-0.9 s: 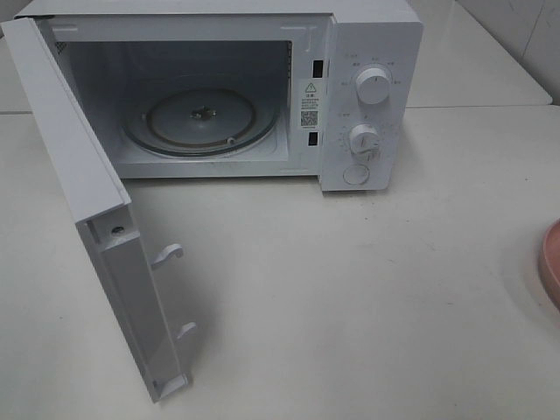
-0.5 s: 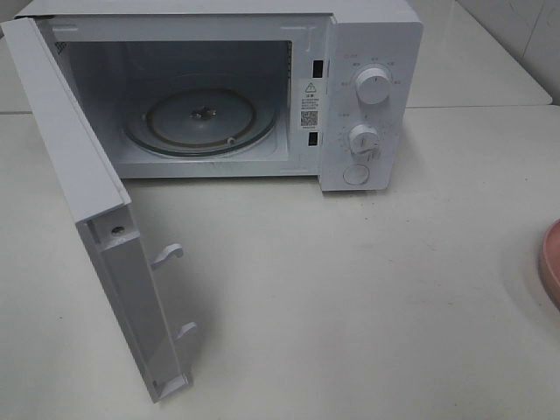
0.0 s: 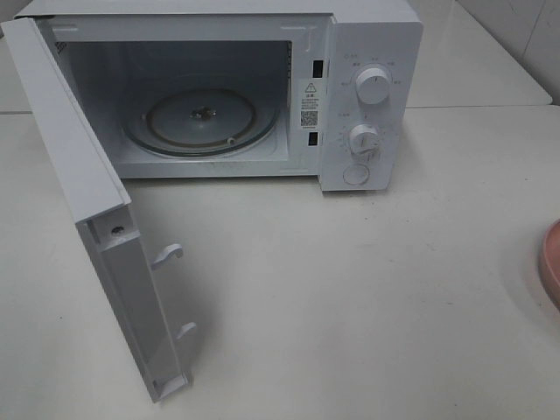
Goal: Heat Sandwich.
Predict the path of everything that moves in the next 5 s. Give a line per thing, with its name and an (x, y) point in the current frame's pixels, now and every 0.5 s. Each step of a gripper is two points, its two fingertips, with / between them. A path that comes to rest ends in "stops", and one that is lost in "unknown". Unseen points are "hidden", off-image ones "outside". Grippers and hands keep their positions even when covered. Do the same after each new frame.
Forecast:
white microwave door: (95, 205) (95, 205) (95, 205) (95, 205) (95, 205) (106, 191) (136, 157) (165, 124) (177, 113) (177, 109) (177, 105)
black robot gripper: outside outside outside outside outside outside outside (198, 160)/(171, 117) (244, 140)/(211, 101) (293, 122)/(258, 87) (321, 120)/(286, 90)

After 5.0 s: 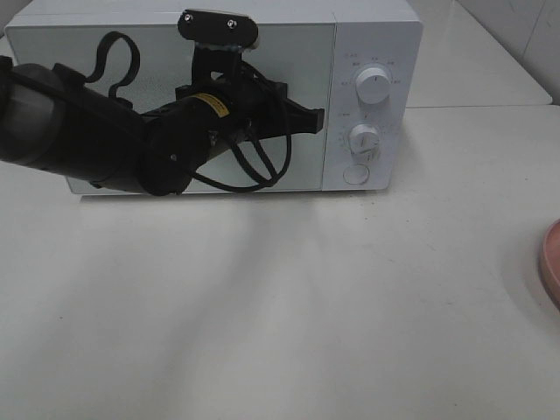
black robot gripper: (321, 120)/(286, 90) (325, 120)/(289, 90) (286, 129)/(249, 98) (265, 198)/(246, 161) (267, 224)/(250, 207) (192, 227)/(196, 210) (27, 226)/(36, 209) outside outside outside outside

